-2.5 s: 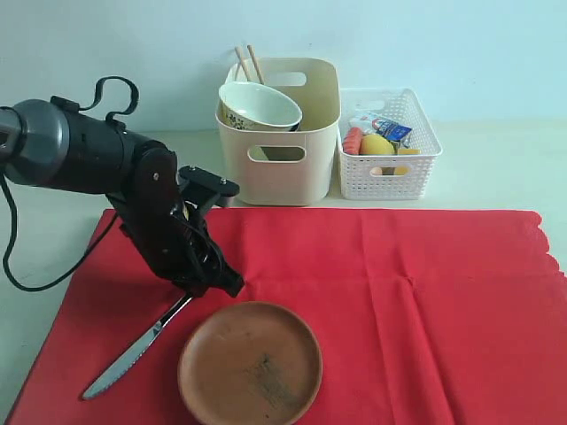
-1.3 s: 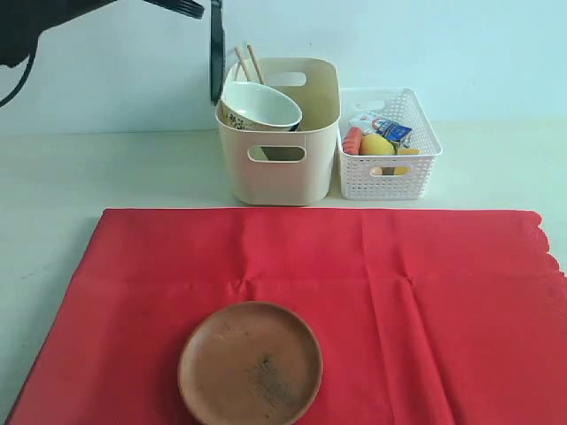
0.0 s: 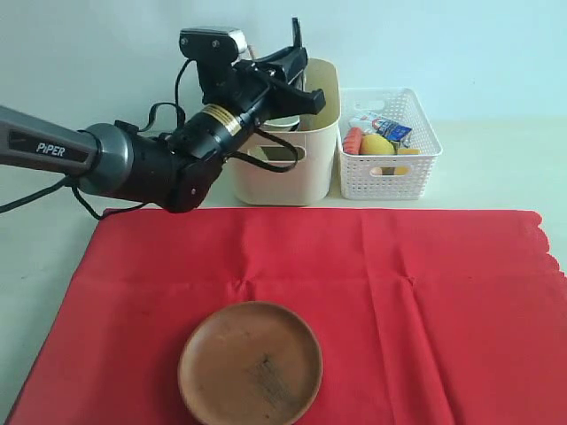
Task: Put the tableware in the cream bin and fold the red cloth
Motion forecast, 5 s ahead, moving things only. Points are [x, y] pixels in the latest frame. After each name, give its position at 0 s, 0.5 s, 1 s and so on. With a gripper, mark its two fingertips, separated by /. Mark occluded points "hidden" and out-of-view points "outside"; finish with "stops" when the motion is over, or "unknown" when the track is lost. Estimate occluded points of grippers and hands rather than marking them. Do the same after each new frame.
silver table knife: [299, 78] [305, 117] [303, 137] stops
brown round plate: [250, 365] [250, 365] [250, 365] [250, 365] [250, 365] [250, 365] [250, 365] [244, 366] [233, 375] [244, 392] [255, 400]
robot's left gripper: [298, 55]/[307, 55] [293, 49]/[334, 58] [257, 49]/[301, 66] [190, 102]/[234, 125] [146, 228]/[186, 256] [186, 269]/[226, 292] [186, 312]/[224, 336] [192, 333]/[230, 347] [196, 330]/[234, 343] [198, 351]/[222, 361] [210, 351]/[211, 351]

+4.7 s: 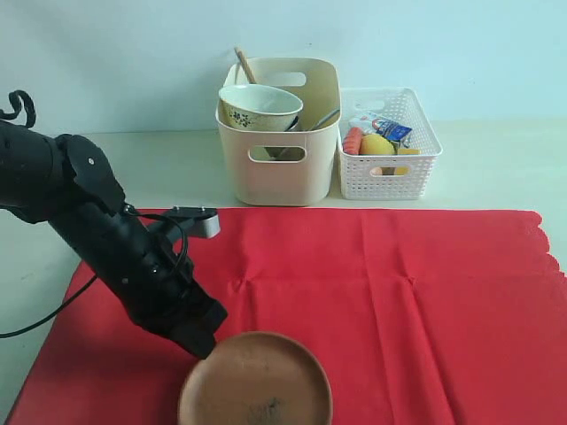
brown round plate: [255, 400] [255, 400] [257, 400] [267, 401] [266, 274] [253, 80] [255, 12] [278, 41] [288, 108] [287, 142] [287, 142]
robot's left gripper: [209, 354]/[211, 355] [200, 348]/[221, 358] [205, 372]/[237, 389] [223, 383]/[233, 387] [219, 254]/[224, 257] [191, 13]/[198, 16] outside [257, 14]/[260, 20] outside/[264, 9] outside [181, 72]/[181, 72]

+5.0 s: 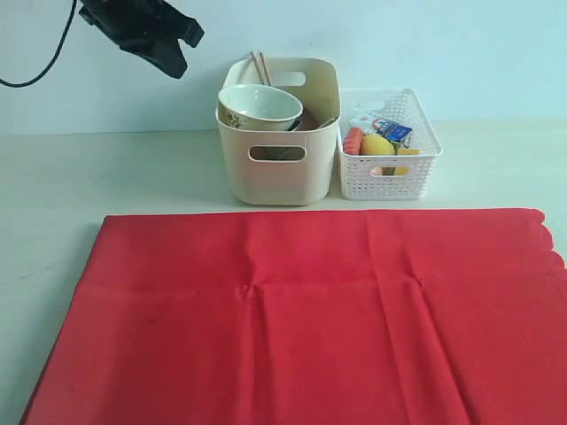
red cloth: [318, 325] [318, 325] [318, 325] [318, 325] [318, 325] [318, 325] [318, 325] [318, 325] [320, 325] [315, 321] [265, 318]
robot's left gripper: [181, 72]/[181, 72] [147, 119]/[147, 119] [74, 218]/[75, 218] [8, 284]/[9, 284] outside/[48, 298] [31, 331]/[85, 317] [39, 345]/[92, 330] [71, 343]/[118, 324] [96, 346]/[110, 341] [109, 308]/[111, 307] [29, 253]/[31, 253]

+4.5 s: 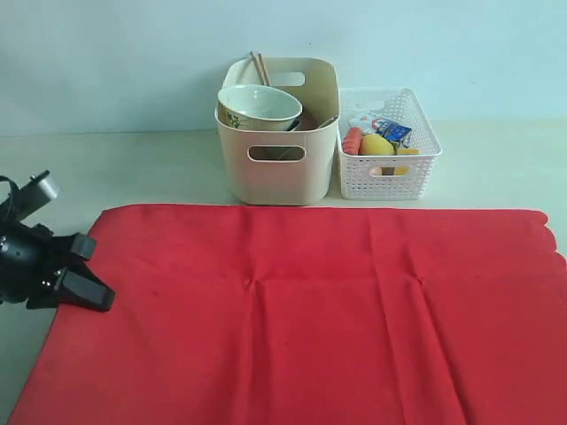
red cloth: [315, 321] [265, 318] [236, 314] [236, 312] [238, 311] [240, 307] [246, 304] [269, 306] [334, 313] [364, 315] [373, 316]
robot's left gripper: [109, 308]/[111, 307] [29, 253]/[31, 253] [22, 229]/[24, 228] [56, 212]/[58, 211] [91, 205]/[92, 204] [89, 191]/[90, 191] [108, 150]/[110, 149] [182, 163]/[184, 162] [327, 206]/[329, 206] [414, 258]/[420, 259] [446, 246]/[527, 244]
robot's right gripper: outside outside outside outside outside outside [487, 265]/[487, 265] [445, 321]/[446, 321] [440, 330]/[441, 329] [464, 319]/[464, 319] outside

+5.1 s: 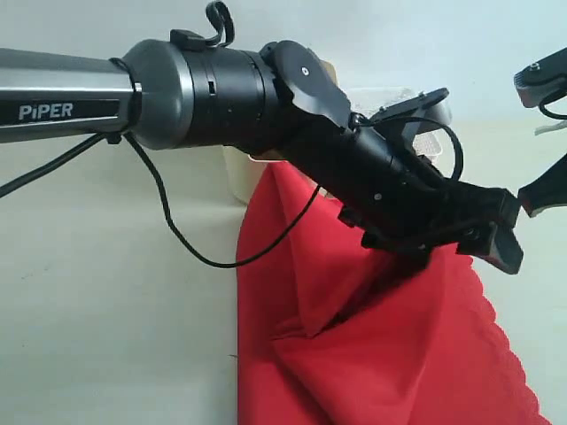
red cloth: [374, 316] [375, 319] [375, 319] [375, 319] [375, 318] [381, 310] [384, 307] [392, 311] stops
robot's left gripper: [441, 257]/[522, 261] [363, 264]/[429, 302] [249, 278]/[300, 316] [242, 309]/[290, 349] [253, 328]/[299, 372] [249, 341]/[294, 385] [248, 341]/[290, 388] [259, 366]/[299, 422] [246, 383]/outside [230, 394]/outside [260, 338]/[303, 394]
robot's right gripper: outside [518, 206]/[519, 206] [379, 250]/[380, 250] [323, 278]/[323, 278] [344, 270]/[344, 270] [376, 185]/[376, 184] [406, 132]/[406, 132] [397, 270]/[397, 270] [405, 322]/[405, 322] [539, 382]/[539, 382] [451, 308]/[451, 308]

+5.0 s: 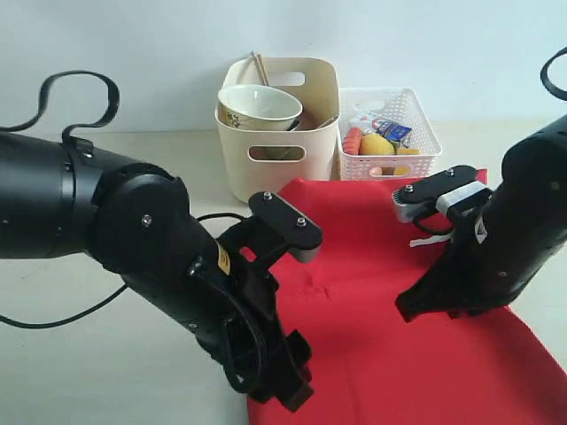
red cloth: [395, 313] [395, 313] [392, 315] [403, 326] [399, 323] [399, 327] [396, 328] stops
robot's left gripper: [260, 338]/[303, 394] [300, 344]/[346, 399] [272, 394]/outside [253, 416]/outside [255, 408]/outside [263, 394]/outside [215, 294]/[260, 341] [82, 209]/[138, 238] [3, 170]/[62, 189] outside/[54, 195] [1, 212]/[2, 212]
robot's right gripper: [451, 308]/[451, 308] [441, 362]/[442, 361] [444, 375]/[445, 375] [452, 390]/[453, 390] [427, 240]/[428, 240] [431, 254]/[431, 254] [356, 228]/[356, 228] [315, 248]/[316, 248] [353, 250]/[354, 250] [440, 319]/[500, 315] [488, 333]/[550, 341]

